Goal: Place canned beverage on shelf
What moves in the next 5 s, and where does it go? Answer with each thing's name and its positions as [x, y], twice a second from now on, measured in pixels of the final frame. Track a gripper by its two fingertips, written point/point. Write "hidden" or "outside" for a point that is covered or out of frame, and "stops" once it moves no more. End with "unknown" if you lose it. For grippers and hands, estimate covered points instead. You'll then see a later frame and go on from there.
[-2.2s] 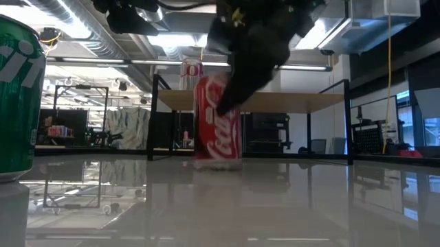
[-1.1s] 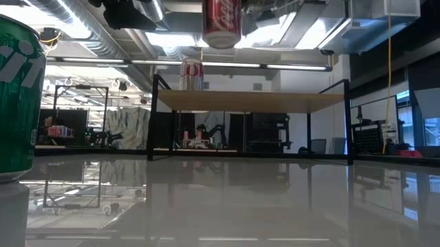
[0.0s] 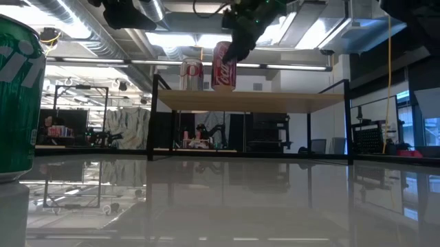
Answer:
red Coca-Cola can with white lettering: [224, 67] [224, 74] [225, 78] stops
robot's right gripper: [224, 61]/[224, 67] [224, 70]/[223, 75] [224, 77]/[224, 81] stops

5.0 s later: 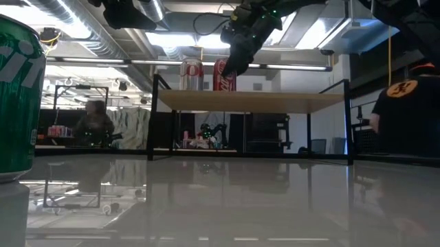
robot's left gripper: [157, 27]/[152, 1] [157, 27]/[152, 1] [157, 27]/[152, 1] [159, 25]/outside [176, 1]/outside outside [108, 0]/outside [31, 10]/outside [20, 49]/outside [28, 51]/outside [24, 80]/outside
robot's right gripper: [223, 75]/[225, 82] [226, 70]/[228, 76] [250, 49]/[249, 60] [270, 3]/[259, 24] outside outside/[288, 20] outside/[284, 41] outside/[276, 28] stops

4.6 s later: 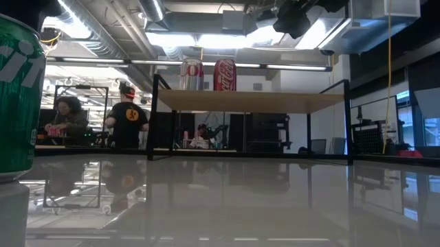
green Sprite can: [11, 98] [12, 99] [19, 102] [68, 108] [152, 107] [205, 92] [235, 73] [259, 57] [261, 56] [262, 53] [263, 49]
robot's left gripper: [27, 54]/outside [28, 82]/outside [36, 84]/outside [96, 90]/[75, 72] [163, 92]/[157, 75] [203, 79]/[204, 63] [230, 61]/[237, 43] [248, 43]/[257, 23] [248, 43]/[257, 24] [248, 42]/[257, 23] [249, 41]/[258, 17]
robot's right gripper: outside/[276, 30] outside/[276, 30] outside/[276, 29] [300, 2]/[270, 36] [298, 4]/[269, 38] [276, 25]/[251, 56] [259, 36]/[236, 71] [265, 31]/[238, 69] [266, 30]/[238, 69] [261, 36]/[241, 65] [264, 28]/[242, 60]

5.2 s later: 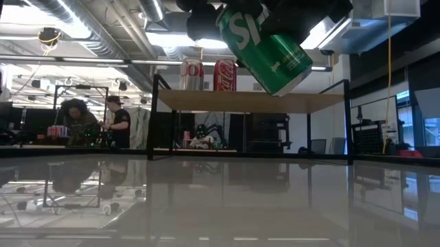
green Sprite can: [264, 47] [270, 27] [275, 7] [262, 22] [259, 55] [252, 70] [254, 72] [255, 74] [256, 76] stops
robot's left gripper: [246, 45]/[259, 17] [238, 20]/outside outside outside [190, 22]/outside [195, 14]/outside [195, 13]/outside [192, 14]/outside stops
robot's right gripper: [265, 29]/[243, 61] [277, 2]/[252, 38] outside/[257, 6] [253, 12]/[249, 28] [251, 47]/[248, 58] [246, 65]/[242, 74] [254, 64]/[250, 74] [257, 69]/[253, 77] [250, 70]/[246, 77] [249, 76]/[246, 84] [248, 77]/[246, 85]

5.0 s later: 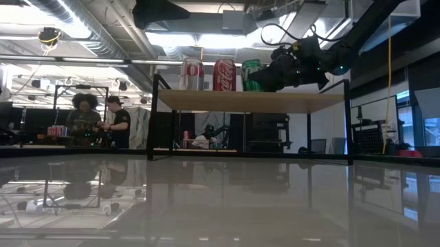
robot's left gripper: [191, 15]/outside [191, 15]/outside [191, 15]/outside [191, 15]/outside [191, 15]/outside [191, 15]/outside [191, 16]/outside [191, 16]/outside outside outside outside
robot's right gripper: [248, 77]/[246, 85] [248, 77]/[246, 85] [250, 78]/[246, 88] [250, 78]/[246, 88] [253, 75]/[250, 86] [259, 76]/[256, 88] [261, 74]/[256, 87] [271, 63]/[267, 77] [290, 36]/[283, 54] [314, 11]/[302, 35] outside/[301, 16]

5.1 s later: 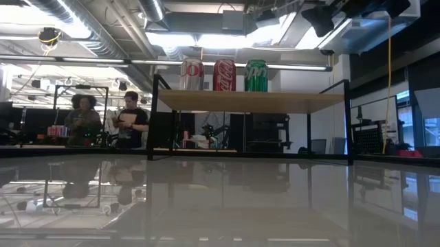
red Coke Zero can with black lettering: hidden hidden hidden hidden hidden hidden hidden hidden [199, 86] [191, 94] [182, 102]
robot's left gripper: outside outside outside outside outside outside outside [162, 71]/[174, 48] [194, 85]/[193, 74] [181, 100]/[166, 92] [182, 101]/[160, 95]
robot's right gripper: outside/[302, 14] outside/[308, 7] outside/[308, 7] outside/[297, 17] outside/[293, 24] outside/[290, 22] stops

